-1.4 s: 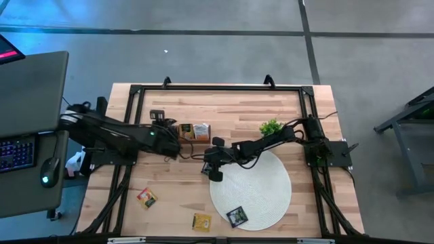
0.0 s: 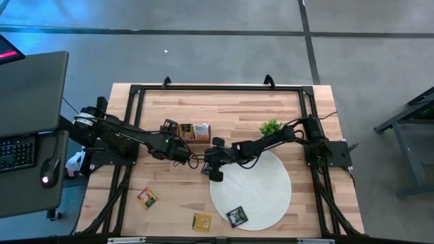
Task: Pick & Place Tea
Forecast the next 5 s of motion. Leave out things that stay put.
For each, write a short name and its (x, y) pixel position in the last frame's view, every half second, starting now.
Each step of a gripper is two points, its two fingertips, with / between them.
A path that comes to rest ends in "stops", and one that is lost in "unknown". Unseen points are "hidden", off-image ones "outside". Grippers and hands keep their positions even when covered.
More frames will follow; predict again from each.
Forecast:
robot's left gripper: (168, 131)/(167, 135) (171, 130)/(171, 137) (188, 159)/(190, 166) (194, 178)/(198, 182) (199, 177)/(203, 180) (201, 172)/(205, 175) (203, 172)/(204, 173) (181, 161)/(181, 161) (163, 124)/(163, 124) (167, 129)/(167, 129) (166, 131)/(166, 131)
robot's right gripper: (204, 162)/(204, 162) (204, 163)/(204, 163) (214, 173)/(214, 173) (213, 157)/(213, 157) (209, 168)/(209, 168) (209, 169)/(209, 169) (208, 167)/(208, 167) (210, 161)/(210, 161) stops

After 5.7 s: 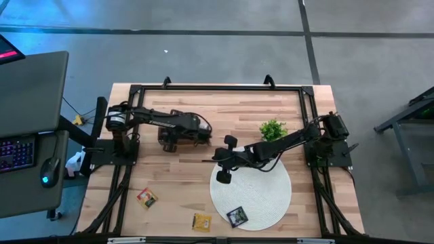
red and yellow tea packet: (146, 198) (146, 198) (146, 198) (146, 198) (146, 198) (149, 198) (176, 172) (187, 174) (196, 175) stops
robot's left gripper: (167, 127)/(166, 134) (178, 132)/(180, 140) (186, 172)/(186, 180) (182, 185)/(181, 192) (144, 191)/(145, 198) (144, 189)/(144, 197) (168, 169)/(173, 174) (179, 167)/(184, 171) (188, 168)/(193, 172) stops
robot's right gripper: (212, 159)/(212, 159) (218, 165)/(218, 165) (230, 201)/(230, 201) (229, 215)/(226, 207) (220, 204)/(217, 194) (216, 198)/(213, 188) (209, 190)/(207, 181) (199, 169)/(201, 165) (207, 174)/(210, 171) stops

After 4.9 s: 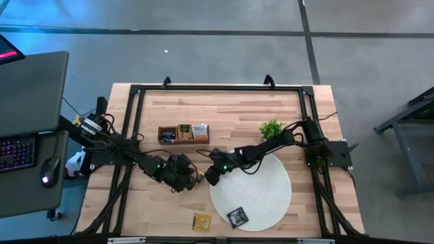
red and yellow tea packet: (197, 176) (193, 162) (189, 147) (185, 133) stops
dark tea packet: (237, 218) (237, 218) (237, 218) (237, 218) (237, 218) (237, 218) (237, 218) (237, 217) (232, 208) (214, 188) (208, 174)
robot's left gripper: (190, 171)/(191, 172) (187, 157)/(187, 157) (183, 128)/(183, 128) (186, 129)/(186, 129) (189, 130)/(189, 136) (196, 148)/(198, 157) (200, 178)/(200, 187) (197, 182)/(199, 190) (199, 176)/(200, 184) (205, 174)/(207, 182) (205, 169)/(207, 176)
robot's right gripper: (205, 175)/(207, 172) (203, 171)/(205, 167) (206, 167)/(207, 162) (209, 166)/(210, 161) (209, 167)/(210, 162) (216, 188)/(216, 183) (238, 219)/(236, 213) (240, 220)/(236, 210) (237, 210)/(237, 210) (214, 184)/(213, 183) (210, 172)/(210, 172)

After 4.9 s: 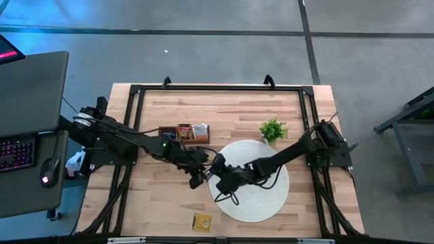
dark tea packet: (208, 174) (208, 174) (207, 173) (208, 167) hidden hidden (172, 139) (173, 140) (174, 141) (175, 143) hidden
robot's left gripper: (205, 171)/(207, 178) (206, 168)/(208, 172) (207, 170)/(207, 171) (203, 166)/(203, 166) (188, 147)/(188, 147) (167, 134)/(167, 134) (172, 135)/(172, 135) (173, 143)/(173, 143) (174, 143)/(174, 143) (174, 144)/(174, 144) (182, 143)/(184, 149)
robot's right gripper: (210, 172)/(210, 172) (210, 171)/(210, 171) (210, 170)/(210, 170) (210, 172)/(209, 169) (213, 160)/(214, 155) (211, 162)/(211, 158) (200, 145)/(201, 140) (190, 139)/(189, 135) (184, 139)/(183, 135) (185, 141)/(185, 140) (192, 149)/(192, 149)

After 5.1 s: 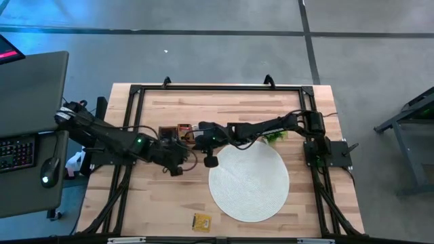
robot's left gripper: (188, 147)/(189, 154) (192, 147)/(193, 154) (193, 148)/(193, 152) (185, 143)/(185, 143) (170, 128)/(170, 128) (167, 129)/(167, 129) (173, 136)/(173, 136) (172, 137)/(172, 137) (171, 135)/(171, 135) stops
robot's right gripper: (193, 149)/(193, 149) (194, 149)/(194, 149) (194, 149)/(194, 149) (194, 151)/(194, 149) (195, 152)/(195, 145) (195, 153)/(194, 146) (194, 154)/(193, 147) (192, 149)/(192, 143) (180, 139)/(179, 133) (172, 134)/(171, 128) (173, 131)/(173, 131)

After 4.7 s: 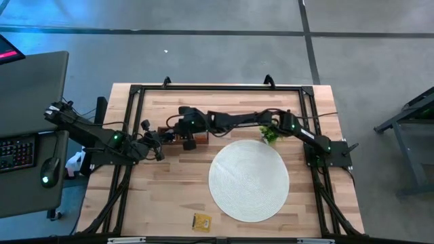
yellow tea packet: (201, 222) (201, 222) (201, 222) (201, 222) (201, 222) (201, 222) (201, 222) (200, 219) (197, 202) (198, 176) (195, 157)
robot's left gripper: (170, 134)/(170, 134) (169, 132)/(169, 133) (163, 124)/(166, 128) (162, 123)/(166, 127) (162, 124)/(166, 128) (169, 132)/(172, 136) (181, 150)/(181, 155) (184, 153)/(184, 158) (184, 157)/(183, 163) (182, 155)/(182, 161) (183, 150)/(183, 155)
robot's right gripper: (173, 132)/(173, 128) (173, 132)/(173, 132) (174, 133)/(174, 132) (174, 132)/(174, 131) (173, 131)/(174, 124) (200, 175)/(197, 168) (206, 221)/(202, 213) (205, 223)/(202, 216) (201, 201)/(200, 200) (199, 170)/(199, 170) (197, 149)/(197, 149)

